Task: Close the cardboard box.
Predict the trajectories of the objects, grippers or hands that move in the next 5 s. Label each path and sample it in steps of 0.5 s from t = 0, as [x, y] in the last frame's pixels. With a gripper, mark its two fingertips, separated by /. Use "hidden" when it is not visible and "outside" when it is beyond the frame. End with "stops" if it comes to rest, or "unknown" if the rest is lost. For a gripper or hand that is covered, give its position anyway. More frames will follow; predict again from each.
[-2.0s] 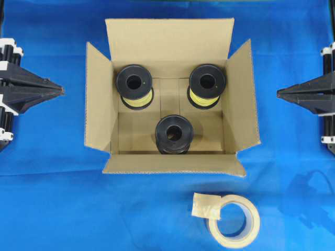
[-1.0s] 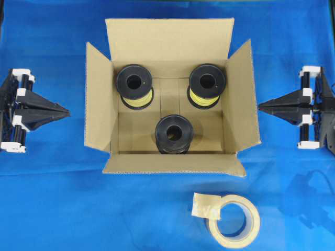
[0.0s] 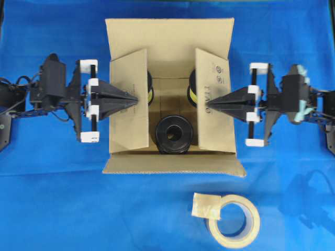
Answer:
robot's left gripper: [136, 100]/[136, 102] [144, 102]/[144, 105] [156, 106]/[156, 108] [183, 70]/[183, 72] [199, 60]/[199, 62] [196, 61]/[197, 63] stops
robot's right gripper: [210, 107]/[211, 102] [205, 110]/[205, 106] [203, 112]/[203, 108] [202, 112]/[202, 108] [201, 112]/[202, 108] [201, 112]/[202, 108] [201, 113]/[201, 109] [212, 114]/[212, 110] [260, 194]/[257, 189] [240, 212]/[238, 207] [226, 182]/[225, 178]

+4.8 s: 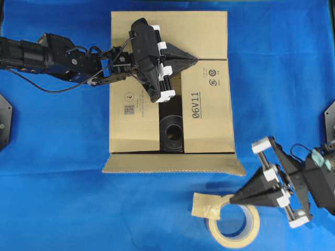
cardboard box: [172, 94] [172, 87] [172, 87] [172, 87] [172, 87] [172, 87] [172, 87] [172, 87] [171, 98] [171, 106] [172, 110]
robot's left gripper: [196, 60]/[197, 62] [196, 61]/[197, 63] [196, 62]/[197, 64] [196, 62]/[197, 64] [197, 34]/[198, 37] outside outside [172, 1]/[173, 3] [177, 25]/[178, 27] [168, 60]/[169, 63] [158, 78]/[159, 80]
robot's right gripper: [236, 206]/[234, 201] [217, 147]/[216, 142] [217, 126]/[217, 122] [215, 127]/[215, 123] stops

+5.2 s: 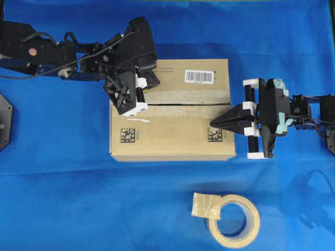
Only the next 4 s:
robot's left gripper: [158, 83]/[158, 85] [156, 89]/[156, 91] [157, 93]/[157, 95] [157, 96]/[157, 98] [154, 96]/[154, 98] [133, 98]/[133, 101] [131, 105]/[131, 107] stops
robot's right gripper: [214, 126]/[214, 122] [212, 122]/[212, 118] [211, 108]/[211, 104] [215, 105]/[215, 101] stops

